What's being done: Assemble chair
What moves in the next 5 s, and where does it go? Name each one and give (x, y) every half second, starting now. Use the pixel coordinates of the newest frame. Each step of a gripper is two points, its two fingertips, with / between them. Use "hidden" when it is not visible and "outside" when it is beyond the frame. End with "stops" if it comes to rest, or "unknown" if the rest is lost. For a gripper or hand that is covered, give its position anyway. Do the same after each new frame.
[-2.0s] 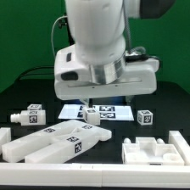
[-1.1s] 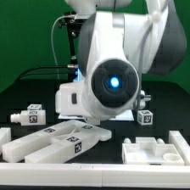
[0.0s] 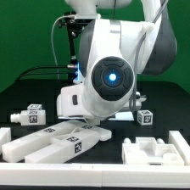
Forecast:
white threaded chair leg: (91, 116) (91, 116) (95, 107) (110, 96) (126, 85) (133, 86) (148, 93) (162, 106) (173, 121) (177, 130) (177, 135)
gripper: (83, 112)/(108, 110) (86, 117)/(103, 115) (95, 108)/(106, 107) (97, 95)/(109, 93) (117, 88)/(130, 86) (123, 82)/(137, 81) (150, 87)/(167, 85) (148, 98)/(165, 98) (164, 112)/(180, 111) (167, 123)/(183, 122) (170, 127)/(185, 126)

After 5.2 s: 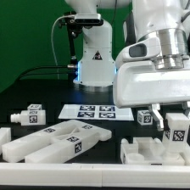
white chair seat: (151, 154) (149, 155) (148, 155) (148, 155) (152, 154) (156, 153) stops
gripper: (167, 130)/(182, 129) (165, 133)/(180, 131) (157, 130)/outside (157, 131)/outside (167, 130)/(183, 128) (174, 129)/(188, 132) (172, 127)/outside (166, 129)/outside (165, 132)/outside (172, 130)/(188, 128) (171, 128)/(186, 132)

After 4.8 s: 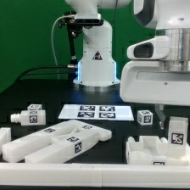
white threaded chair leg: (178, 138) (178, 139) (178, 139) (178, 139) (179, 139) (180, 140) (181, 140) (180, 143) stops
gripper: (170, 128)/(187, 130) (172, 128)/(186, 132) (161, 129)/outside (166, 130)/outside (174, 130)/(188, 128) (174, 128)/outside (175, 127)/(188, 131) (174, 130)/(182, 135) (167, 129)/outside (162, 133)/outside (173, 132)/outside

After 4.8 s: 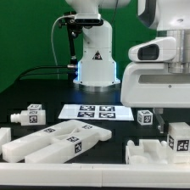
gripper: (169, 132)/outside (177, 129)/outside (180, 130)/(188, 135) (167, 129)/outside (161, 135)/outside (172, 135)/(188, 137) (176, 134)/(187, 139) (180, 133)/(185, 139) (169, 134)/outside (160, 137)/outside (172, 137)/outside

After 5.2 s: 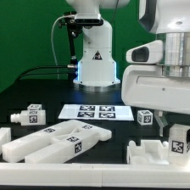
gripper: (171, 137)/(188, 140) (171, 134)/(178, 140) (172, 133)/(173, 140) (164, 128)/(167, 139) (158, 122)/(161, 134) (139, 121)/(152, 132) (139, 121)/(152, 132) (133, 121)/(152, 132) (100, 117)/(131, 121) (92, 119)/(129, 121) (68, 115)/(103, 114)

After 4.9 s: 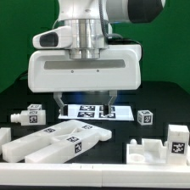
white threaded chair leg: (30, 118) (30, 118) (30, 118) (30, 118) (30, 118) (30, 118) (30, 117) (30, 115) (28, 110) (63, 103) (86, 103)
gripper: (68, 115)/(103, 114) (57, 117)/(89, 114) (33, 114)/(58, 108) (36, 114)/(53, 106) (33, 115)/(42, 105) (36, 120)/(46, 109) (34, 121)/(42, 111) (35, 118)/(39, 113) (33, 113)/(38, 109) (59, 106)/(69, 104) (85, 102)/(97, 102)

